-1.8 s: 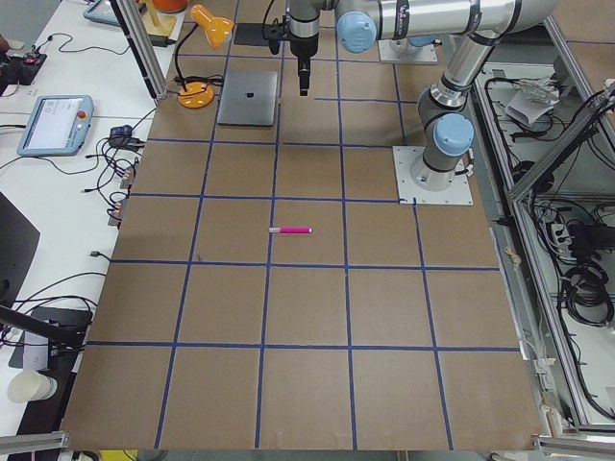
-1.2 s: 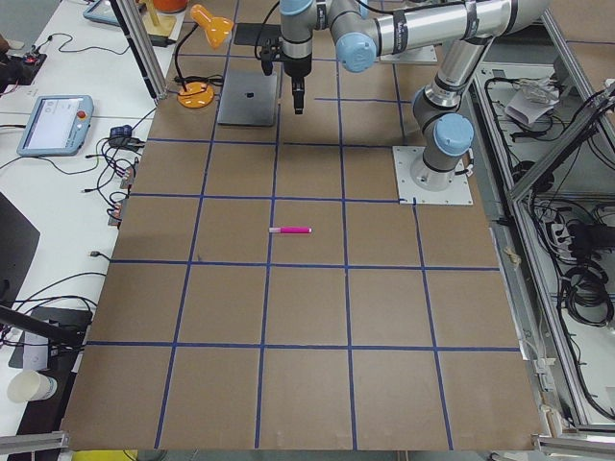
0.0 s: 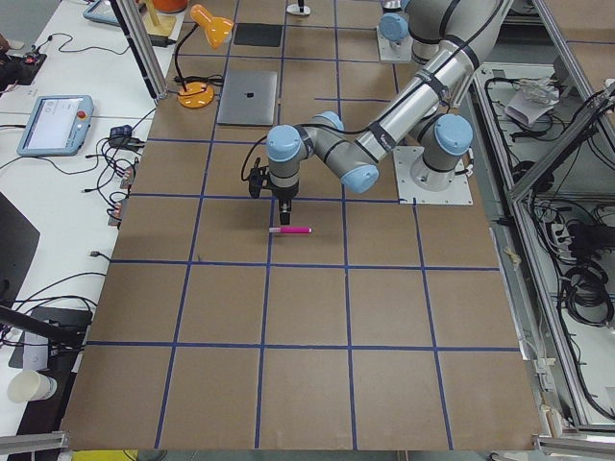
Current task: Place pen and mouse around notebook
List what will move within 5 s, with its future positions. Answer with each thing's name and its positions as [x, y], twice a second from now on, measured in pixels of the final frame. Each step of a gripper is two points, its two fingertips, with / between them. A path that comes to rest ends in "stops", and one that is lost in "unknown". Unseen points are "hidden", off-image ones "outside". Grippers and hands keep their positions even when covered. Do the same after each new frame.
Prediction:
pink pen: [290, 230] [290, 230] [290, 230] [290, 230] [290, 230] [290, 231] [286, 226] [280, 217] [273, 208] [271, 173] [269, 135]
white computer mouse: [298, 10] [298, 10] [297, 8] [297, 6] hidden [256, 17] [256, 21] [256, 26] [257, 31] stops
robot's left gripper: [286, 222]/[287, 198] [284, 233]/[285, 209] [284, 236]/[285, 213] [286, 238]/[284, 222] [286, 238]/[284, 225] [286, 237]/[285, 226] [287, 235]/[287, 231] [280, 233]/[279, 228] [271, 215]/[270, 211] [263, 182]/[261, 178] [266, 141]/[263, 139]
robot's right gripper: [302, 12]/[302, 1] [302, 15]/[303, 4] [301, 15]/[301, 5] [300, 12]/[300, 5] outside [261, 13]/[261, 6] [258, 33]/[260, 26] [259, 35]/[260, 29] [256, 32]/[259, 22] [258, 13]/[259, 1] outside

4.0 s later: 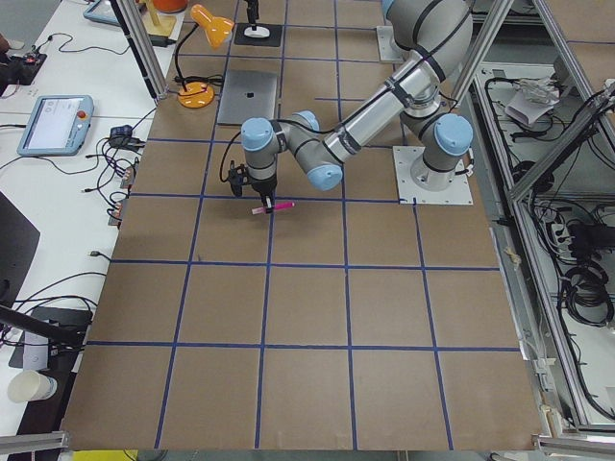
pink pen: [273, 207] [271, 170] [269, 132] [280, 107] [290, 97] [294, 95] stops
robot's left gripper: [270, 212]/[269, 208] [263, 179]/[261, 175] [267, 138]/[264, 135] [282, 110]/[279, 109] [295, 101]/[291, 100] [298, 101]/[294, 100] [297, 99]/[293, 98] [299, 99]/[294, 99] [304, 99]/[285, 94] [293, 108]/[279, 96] [282, 117]/[275, 101]
robot's right gripper: [256, 31]/[258, 21] [260, 11]/outside outside outside stops

